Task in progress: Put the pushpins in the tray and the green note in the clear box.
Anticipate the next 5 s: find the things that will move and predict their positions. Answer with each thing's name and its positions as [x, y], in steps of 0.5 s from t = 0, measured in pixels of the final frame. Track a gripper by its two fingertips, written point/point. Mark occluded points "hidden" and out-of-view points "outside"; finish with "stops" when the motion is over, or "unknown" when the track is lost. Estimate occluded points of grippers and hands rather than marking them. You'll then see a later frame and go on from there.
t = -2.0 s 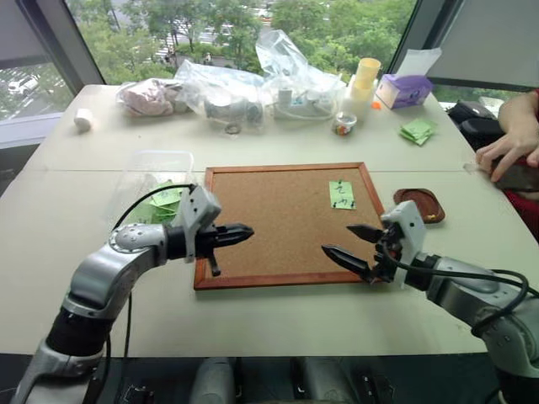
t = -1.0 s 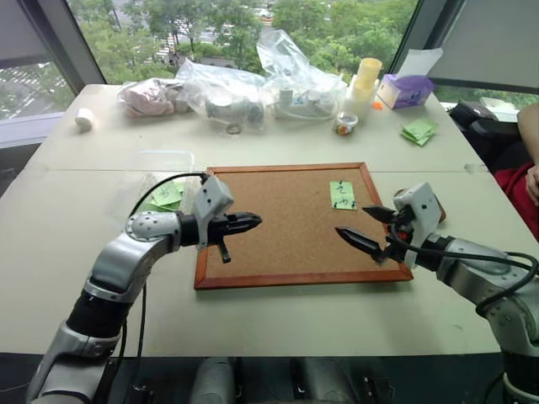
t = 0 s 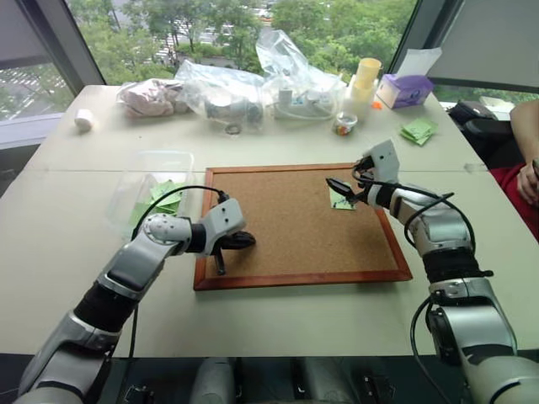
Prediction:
green pushpin: hidden [339, 183] [347, 166] [392, 184] [418, 195] [414, 197] hidden hidden hidden hidden hidden
blue pushpin: [352, 204] [352, 204] [352, 204] [352, 204] [354, 205] [354, 205] hidden hidden [355, 205] [356, 204] [370, 196]
right gripper: [326, 179]/[355, 167] [334, 178]/[339, 178] [343, 163]/[347, 162] [390, 182]/[394, 180] [418, 193]/[424, 191] [410, 192]/[428, 190] [388, 193]/[415, 189] [357, 198]/[387, 192] [350, 201]/[362, 198] [353, 201]/[357, 199] [368, 193]/[371, 192]

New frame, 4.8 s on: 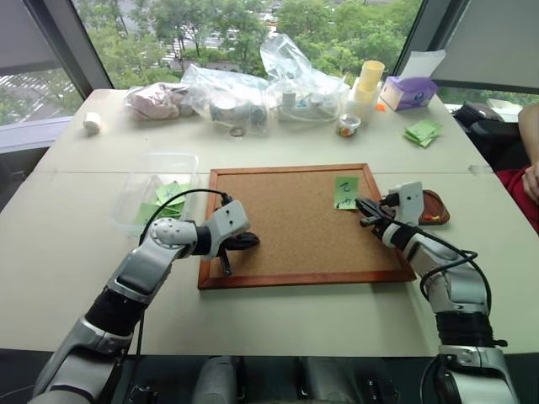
green paper note: [346, 193] [347, 194] [347, 194] [347, 194] [347, 194] [349, 194] [349, 194] [350, 171] [342, 165] [333, 163] [329, 160]
blue pushpin: [358, 203] [388, 185] [419, 207] [420, 210] [420, 213] [420, 214] [419, 214] hidden hidden hidden hidden
black pushpin: [338, 206] [338, 206] [338, 206] [338, 206] [338, 206] [338, 206] [338, 206] [338, 183] [333, 182] [327, 183] [323, 181]
left gripper: [260, 242]/[259, 239] [260, 242]/[259, 239] [260, 242]/[259, 239] [261, 242]/[259, 239] [261, 242]/[259, 239] [261, 242]/[259, 239] [261, 242]/[259, 239] [261, 242]/[259, 239] [285, 209]/[275, 197] [324, 168]/[314, 163] [346, 161]/[341, 159]
right gripper: [355, 200]/[359, 199] [386, 183]/[389, 181] [418, 202]/[423, 199] [373, 204]/[389, 196] [328, 205]/[355, 193] [319, 208]/[341, 200] [329, 207]/[338, 204] [335, 183]/[338, 182] [328, 183]/[332, 180] [323, 184]/[326, 181] [320, 183]/[323, 179]

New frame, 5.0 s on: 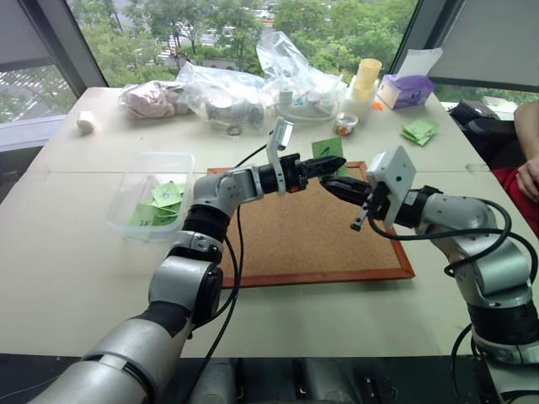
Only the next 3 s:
green paper note: [329, 160] [326, 161] [319, 167] [317, 178] [310, 198] [272, 200] [191, 177]
black pushpin: [323, 181] [321, 178] [335, 169] [389, 184] [420, 198] stops
left gripper: [346, 161]/[341, 159] [341, 160]/[339, 158] [333, 165]/[331, 164] [330, 176]/[327, 174] [323, 196]/[320, 195] [284, 199]/[281, 197] [201, 178]/[198, 175]
right gripper: [320, 183]/[323, 179] [318, 179]/[322, 175] [332, 169]/[334, 165] [386, 184]/[390, 181] [417, 202]/[429, 193] [385, 211]/[405, 193] [319, 223]/[336, 195]

